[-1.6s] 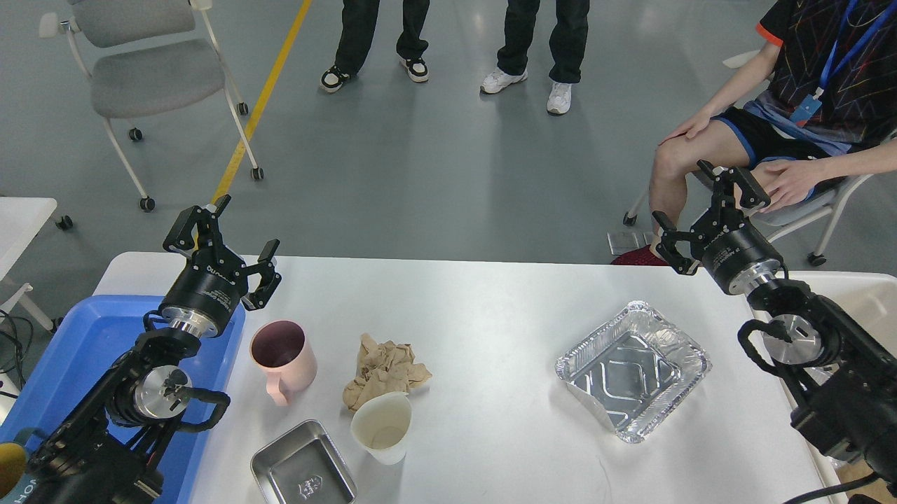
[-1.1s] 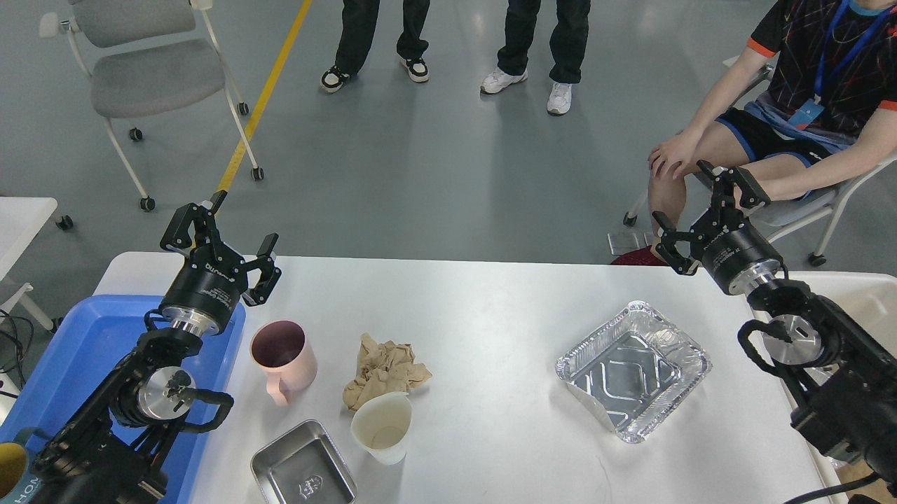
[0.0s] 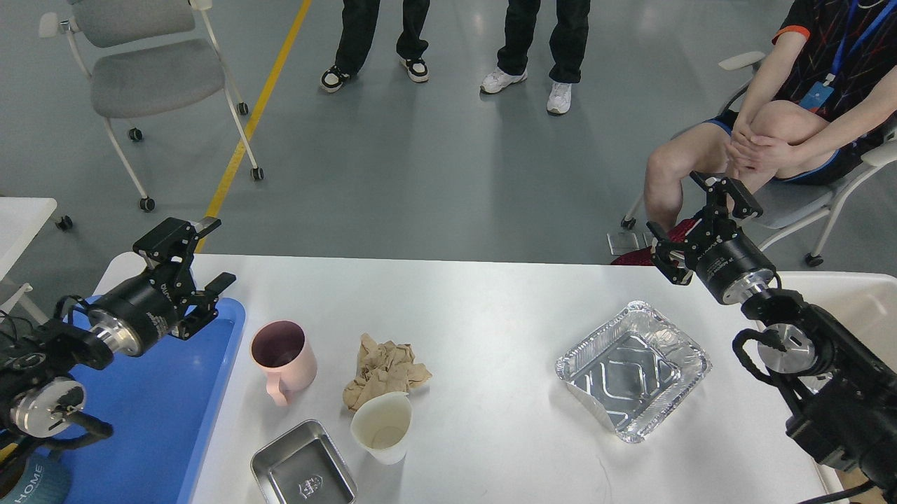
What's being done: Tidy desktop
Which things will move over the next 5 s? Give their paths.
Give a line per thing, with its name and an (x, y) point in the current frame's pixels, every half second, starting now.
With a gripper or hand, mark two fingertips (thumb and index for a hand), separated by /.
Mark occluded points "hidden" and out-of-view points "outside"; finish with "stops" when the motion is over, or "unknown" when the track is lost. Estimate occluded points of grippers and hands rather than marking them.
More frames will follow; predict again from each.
human hand on the left: (744, 143)/(739, 167) (762, 133)/(757, 159) (777, 125)/(773, 152) (768, 132)/(761, 158) (766, 131)/(759, 158) (771, 124)/(762, 151) (765, 124)/(755, 150) (729, 160)/(717, 175) stops
human hand on the right: (748, 137)/(729, 147) (769, 127)/(745, 135) (787, 118)/(760, 126) (772, 130)/(747, 141) (768, 130)/(743, 138) (774, 123)/(747, 131) (770, 117)/(741, 126) (744, 169)/(728, 187) (747, 181)/(730, 197) stops
robot's left gripper: (222, 223)/(235, 274) (163, 306)/(135, 356) (73, 370)/(21, 418) (59, 368)/(2, 412) (79, 364)/(25, 408) (171, 350)/(124, 379) (240, 331)/(197, 353) (268, 337)/(233, 357) (281, 352)/(260, 363) (263, 370)/(262, 370) (270, 354)/(270, 354)
robot's right gripper: (691, 169)/(651, 215) (687, 175)/(648, 221) (686, 180)/(647, 225) (686, 180)/(647, 225) (686, 183)/(647, 228) (682, 186)/(644, 231) (686, 190)/(647, 235) (694, 191)/(655, 236) stops

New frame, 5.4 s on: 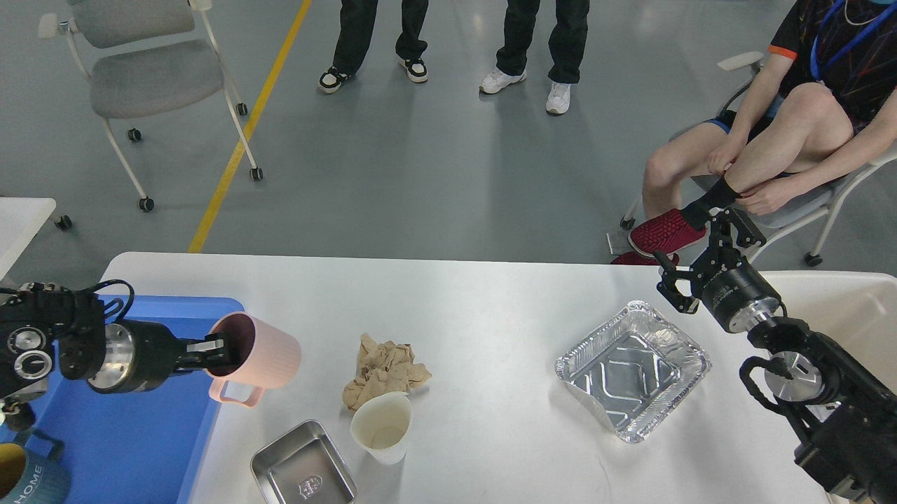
pink mug: (252, 356) (86, 335) (95, 394) (104, 442) (107, 467) (102, 455) stops
human hand on the left: (730, 162)/(716, 174) (731, 162)/(719, 176) (724, 143)/(709, 148) (707, 140)/(682, 141) (710, 122)/(683, 123) (724, 123)/(698, 118) stops
human hand on the right: (754, 189)/(736, 202) (760, 194)/(743, 210) (760, 190)/(746, 208) (754, 177)/(740, 199) (768, 156)/(754, 170) (869, 154)/(860, 160) stops
robot's left gripper: (213, 361)/(212, 361) (55, 339)/(54, 339) (76, 415)/(72, 416) (83, 472)/(78, 476) (84, 486)/(63, 498) (91, 437)/(40, 466) (77, 380)/(21, 405) (84, 314)/(30, 335) (212, 384)/(167, 391) (283, 417)/(242, 418) (292, 446)/(243, 445)

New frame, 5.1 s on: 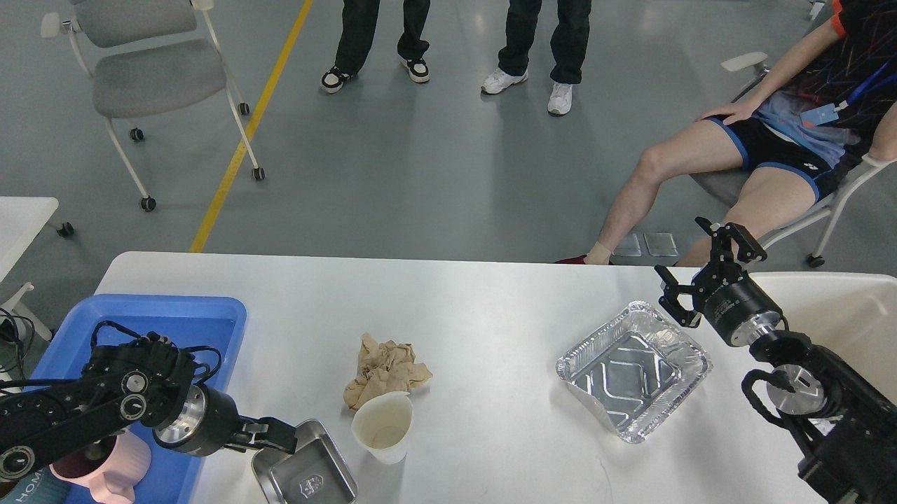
small steel tray: (304, 472) (304, 472) (305, 468) (315, 457) (298, 449) (239, 396) (199, 291) (176, 281) (142, 306) (108, 332) (119, 346)
robot's left gripper: (297, 446)/(247, 445) (301, 437)/(267, 436) (290, 444)/(276, 443) (275, 449)/(273, 449) (268, 450)/(268, 450) (193, 388)/(191, 388) (143, 277)/(141, 278) (123, 300)/(119, 301) (71, 317)/(69, 320) (59, 365)/(56, 369) (93, 380)/(84, 392)

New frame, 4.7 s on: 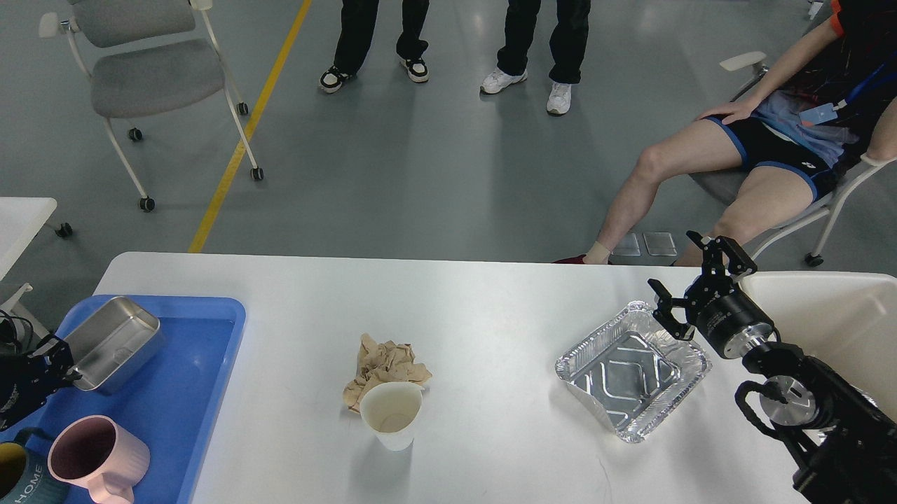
small steel tray: (111, 344) (127, 348) stops
human hand on the left: (723, 122)/(697, 116) (723, 122)/(697, 116) (723, 122)/(697, 116) (723, 122)/(697, 116) (723, 122)/(697, 116) (731, 113)/(702, 112) (732, 102)/(706, 109) (732, 80)/(714, 93) (734, 58)/(723, 76) (740, 55)/(729, 75) (742, 51)/(731, 71)
human hand on the right: (875, 151)/(865, 158) (875, 151)/(865, 158) (875, 151)/(865, 158) (875, 151)/(865, 158) (875, 151)/(865, 158) (820, 100)/(811, 110) (755, 66)/(744, 80) (742, 57)/(729, 69) (730, 48)/(716, 58) (737, 45)/(724, 56) (739, 42)/(727, 52)
robot's left gripper: (76, 380)/(72, 385) (97, 370)/(71, 406) (103, 318)/(74, 362) (201, 220)/(179, 261) (249, 168)/(279, 220) (272, 212)/(312, 254) (290, 234)/(329, 275) (304, 243)/(341, 284) (312, 250)/(348, 292) (312, 263)/(347, 305) (311, 266)/(346, 308)
robot's right gripper: (687, 229)/(652, 273) (687, 229)/(652, 272) (686, 226)/(650, 269) (685, 227)/(650, 271) (686, 227)/(650, 271) (688, 221)/(653, 265) (723, 231)/(720, 283) (789, 268)/(823, 313) (789, 306)/(843, 327) (712, 356)/(766, 348) (670, 338)/(720, 330)

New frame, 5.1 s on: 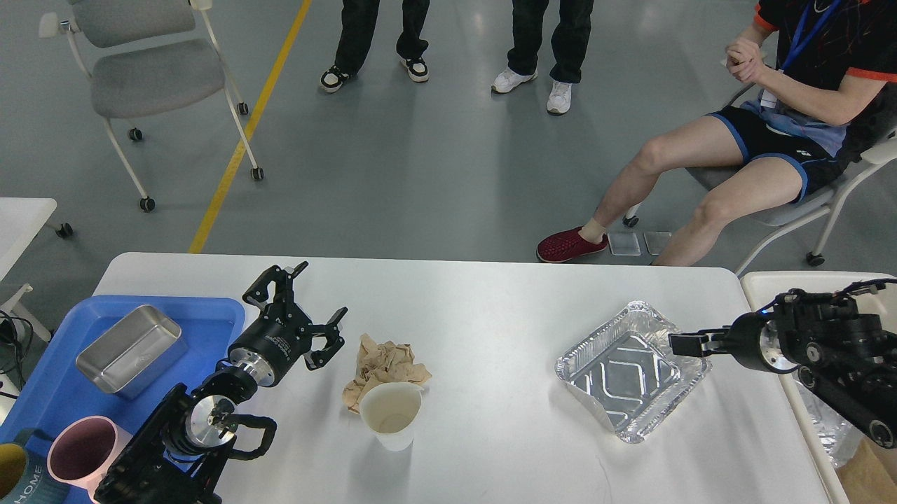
aluminium foil tray: (634, 371) (625, 372) (612, 370) (599, 368) (587, 352) (593, 276) (580, 255) (561, 258) (550, 274) (552, 282) (552, 285)
robot's left gripper: (311, 269)/(346, 310) (310, 271)/(345, 312) (310, 271)/(344, 313) (310, 271)/(344, 313) (310, 271)/(345, 313) (313, 273)/(347, 315) (312, 273)/(346, 315) (311, 272)/(344, 314) (320, 275)/(351, 319) (282, 294)/(280, 345) (181, 319)/(142, 360)
robot's right gripper: (665, 337)/(715, 330) (643, 353)/(690, 344) (618, 366)/(650, 358) (642, 372)/(642, 372) (631, 367)/(631, 367) (648, 285)/(648, 285) (642, 273)/(642, 273) (613, 280)/(613, 280) (600, 296)/(600, 296) (603, 305)/(603, 305) (603, 310)/(603, 310)

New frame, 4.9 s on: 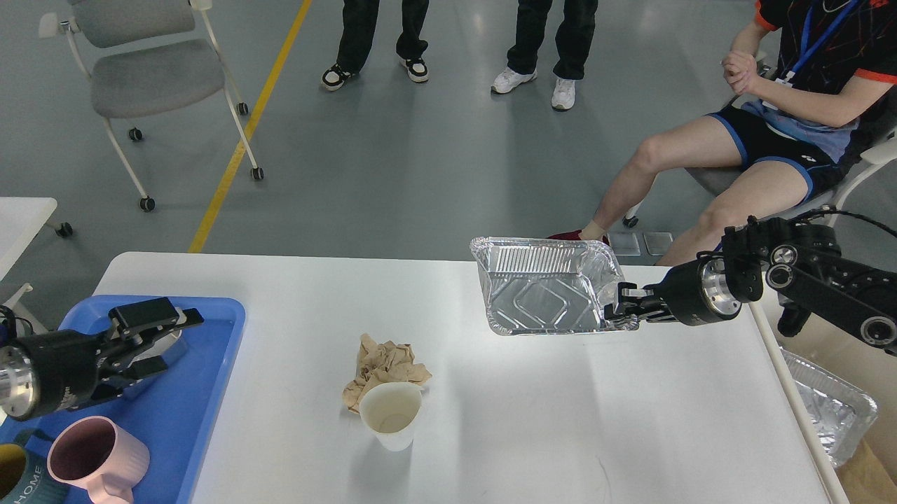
white paper cup: (391, 414) (391, 414) (391, 414) (391, 414) (391, 414) (389, 413) (391, 408) (347, 359) (261, 279) (297, 219) (447, 227)
human hand on the left: (740, 63)/(730, 81) (754, 67)/(745, 87) (757, 74)/(748, 95) (753, 83)/(742, 102) stops
human hand on the right: (736, 53)/(723, 63) (752, 59)/(738, 69) (757, 67)/(742, 77) (752, 74)/(738, 83) stops
robot's left gripper: (198, 320)/(164, 363) (148, 325)/(100, 362) (305, 366)/(259, 374) (375, 390)/(332, 394) (380, 401)/(349, 404) (378, 403)/(369, 403) (374, 410)/(374, 410) (315, 370)/(315, 370) (193, 256)/(193, 256) (269, 216)/(268, 216) (458, 223)/(456, 223)

